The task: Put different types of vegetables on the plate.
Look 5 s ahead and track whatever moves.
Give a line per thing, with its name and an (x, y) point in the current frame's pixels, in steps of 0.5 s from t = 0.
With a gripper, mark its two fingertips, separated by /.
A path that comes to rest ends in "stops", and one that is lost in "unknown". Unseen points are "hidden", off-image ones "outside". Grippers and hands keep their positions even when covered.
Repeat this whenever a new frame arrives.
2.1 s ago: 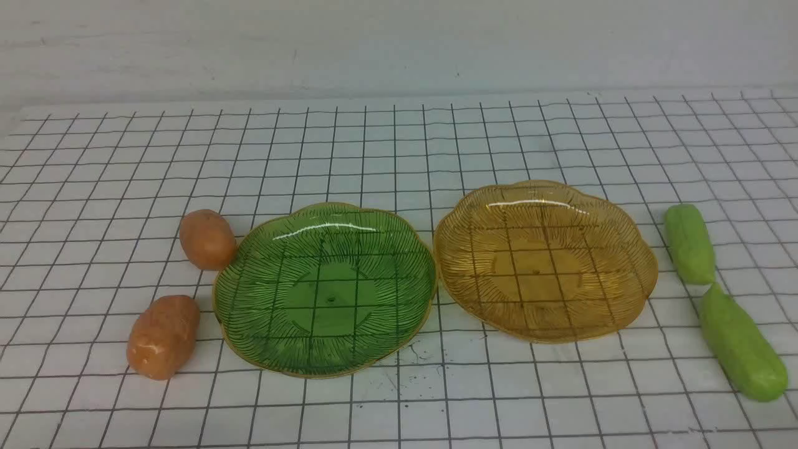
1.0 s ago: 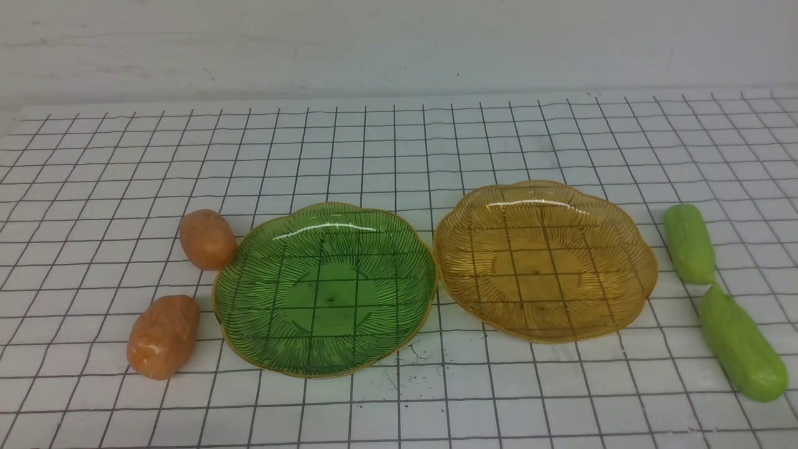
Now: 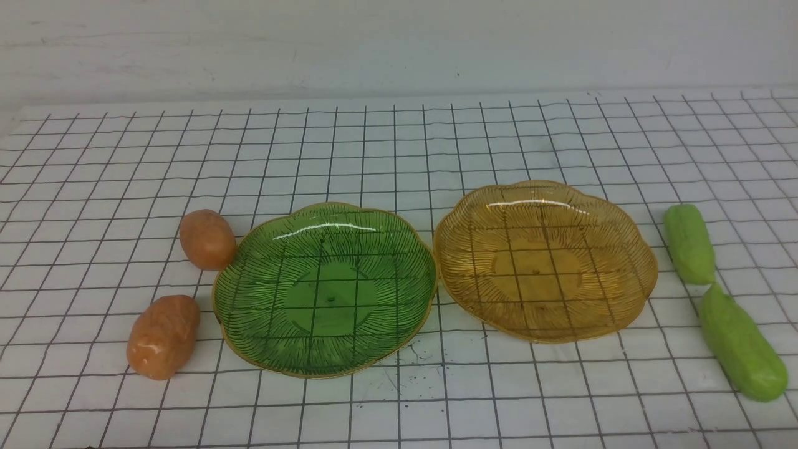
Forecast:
large green gourd: (742, 343) (742, 343) (742, 343) (742, 343) (754, 310) (768, 269) (670, 278) (572, 286) (535, 289) (540, 286) (545, 283)
small green gourd: (690, 243) (690, 243) (690, 243) (690, 243) (690, 243) (690, 243) (690, 243) (690, 243) (691, 244) (707, 216) (708, 172)
robot's left gripper: outside (103, 445)/(103, 445) outside outside outside outside outside outside outside outside outside
robot's right gripper: outside outside outside (769, 327)/outside (727, 367)/(788, 361) (750, 305)/outside (561, 263)/(594, 259) (567, 264)/(623, 248) (666, 243)/(728, 245) (683, 273)/(717, 269) (715, 184)/(755, 176)

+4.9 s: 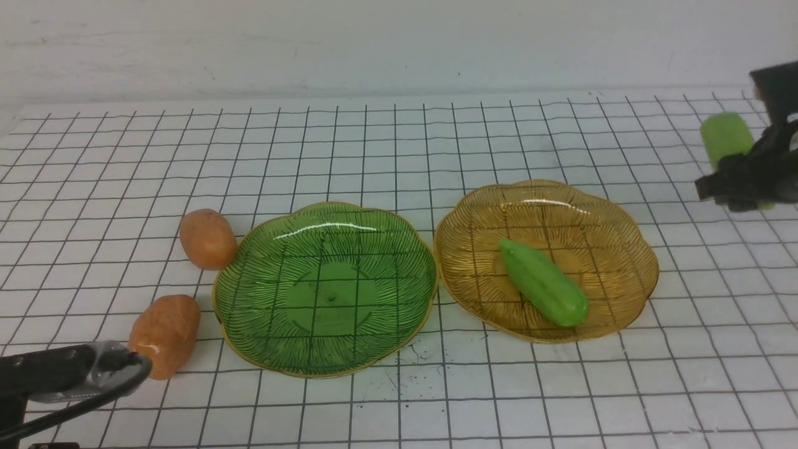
small green gourd: (737, 158) (591, 224) (587, 240) (582, 255) (579, 267) stops
large brown potato: (163, 337) (163, 337) (163, 337) (163, 337) (163, 337) (224, 295) (284, 254) (344, 260) (367, 304) (338, 300) (347, 325)
robot's left gripper: outside outside (139, 424)/(179, 418) (127, 325)/(169, 320) (123, 329)/(191, 329) (130, 346)/(176, 350) (136, 254)/(186, 254) (322, 280)/(376, 280) (207, 234)/(269, 222) (175, 230)/(215, 205) (185, 242)/(223, 218)
robot's right gripper: (723, 195)/(763, 186) (587, 262)/(617, 247) (580, 271)/(639, 249) (620, 339)/(640, 334) (642, 398)/(645, 397) stops

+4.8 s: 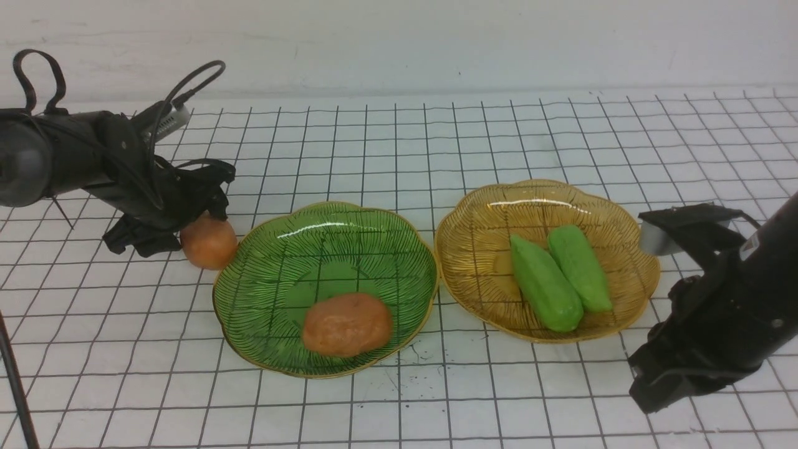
large brown potato: (347, 324) (349, 326) (349, 327) (352, 332) (341, 318) (336, 313) stops
small brown potato: (207, 239) (207, 243) (234, 221) (301, 256) (360, 255) (381, 246) stops
robot's left gripper: (183, 241)/(221, 217) (188, 242)/(222, 220) (194, 178)/(241, 175) (318, 255)/(361, 261) (312, 239)/(365, 243) (316, 214)/(318, 215) (312, 218)/(312, 218) (265, 106)/(265, 106) (243, 91)/(243, 91) (57, 234)/(57, 234) outside
robot's right gripper: (640, 399)/(643, 398) (640, 399)/(643, 398) (634, 398)/(637, 397) (631, 398)/(634, 397) (653, 367)/(656, 366) outside outside outside outside outside outside

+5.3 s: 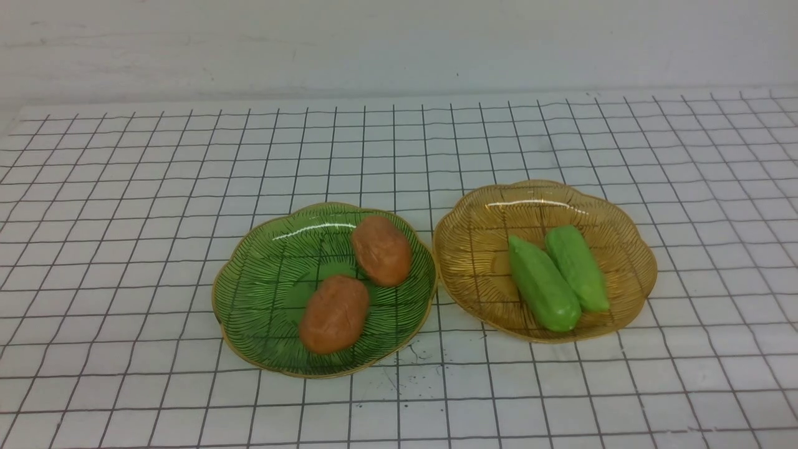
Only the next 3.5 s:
robot's left gripper: outside outside (27, 333)/(27, 333) (102, 411)/(102, 411) outside outside outside outside

